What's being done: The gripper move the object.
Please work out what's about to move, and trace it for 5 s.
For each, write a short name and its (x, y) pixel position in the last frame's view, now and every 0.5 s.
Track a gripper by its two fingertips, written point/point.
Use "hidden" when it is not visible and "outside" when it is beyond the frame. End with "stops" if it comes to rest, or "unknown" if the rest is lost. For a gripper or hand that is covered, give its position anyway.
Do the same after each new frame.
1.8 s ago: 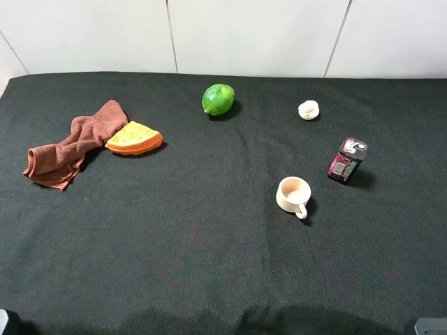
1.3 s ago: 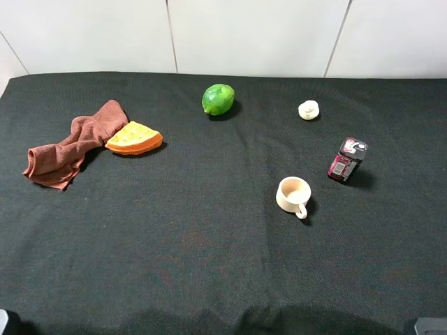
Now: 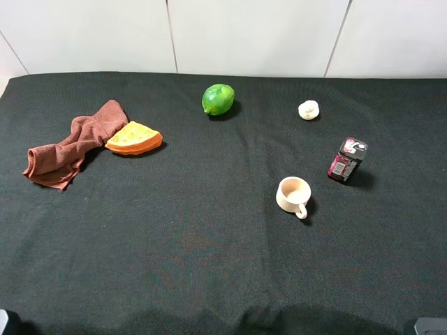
black robot gripper: outside outside outside (375, 101)/(436, 115) (357, 116)/(415, 130) (338, 131)/(394, 146) (329, 142)/(384, 158) (325, 152)/(379, 167) (322, 156)/(376, 171) (320, 160)/(373, 174) (318, 164)/(371, 177)

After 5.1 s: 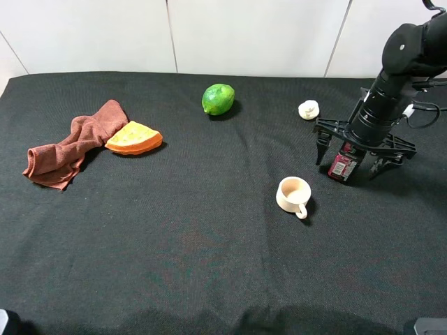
black and pink gum container: (347, 160) (347, 160) (347, 160) (347, 160) (347, 160) (348, 160) (352, 160) (358, 157) (378, 139) (397, 121) (417, 87)
black robot gripper: (318, 165)/(370, 178) (318, 166)/(370, 180) (318, 167)/(371, 181) (318, 169)/(370, 183) (318, 170)/(369, 183) (326, 171)/(361, 180) (332, 173)/(357, 179) (336, 170)/(362, 177) (353, 154)/(381, 159) (370, 138)/(399, 142) (387, 108)/(417, 107)

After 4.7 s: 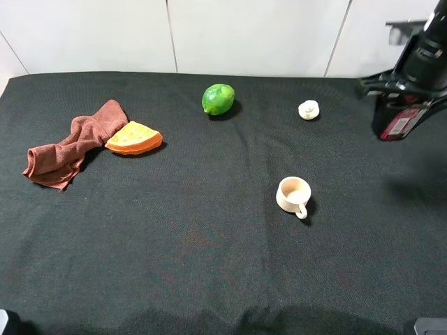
black and pink gum container: (404, 114) (419, 79) (416, 68) (400, 70) (356, 78) (304, 76) (270, 72) (256, 80) (250, 89) (252, 103) (252, 108)
black robot gripper: (376, 133)/(406, 135) (390, 100)/(420, 98) (388, 90)/(417, 87) (373, 93)/(401, 88) (332, 101)/(359, 95) (286, 100)/(309, 91) (258, 91)/(277, 83) (244, 97)/(262, 89) (238, 108)/(255, 98) (240, 120)/(258, 111) (241, 126)/(258, 116)

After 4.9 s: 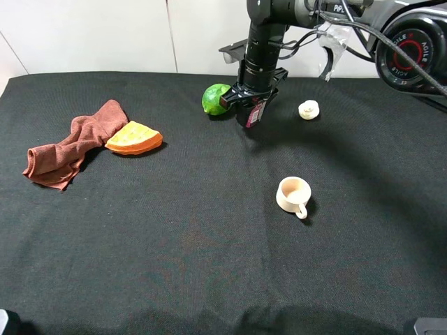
black robot gripper: (241, 126)/(258, 116) (240, 128)/(258, 118) (239, 130)/(257, 120) (239, 129)/(256, 120) (239, 131)/(256, 121) (239, 131)/(256, 121) (239, 131)/(257, 121) (239, 132)/(258, 121) (235, 134)/(264, 116) (234, 135)/(265, 115) (233, 124)/(266, 104)

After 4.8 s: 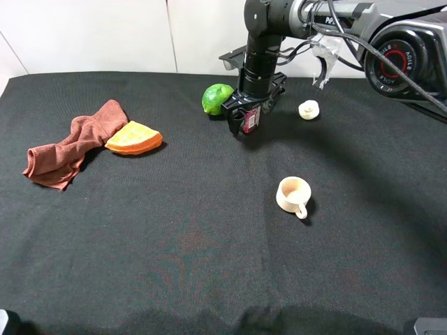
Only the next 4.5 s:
black robot gripper: (234, 135)/(265, 115) (232, 108)/(267, 87) (250, 61)/(291, 40) (319, 45)/(369, 27) outside outside outside outside outside outside

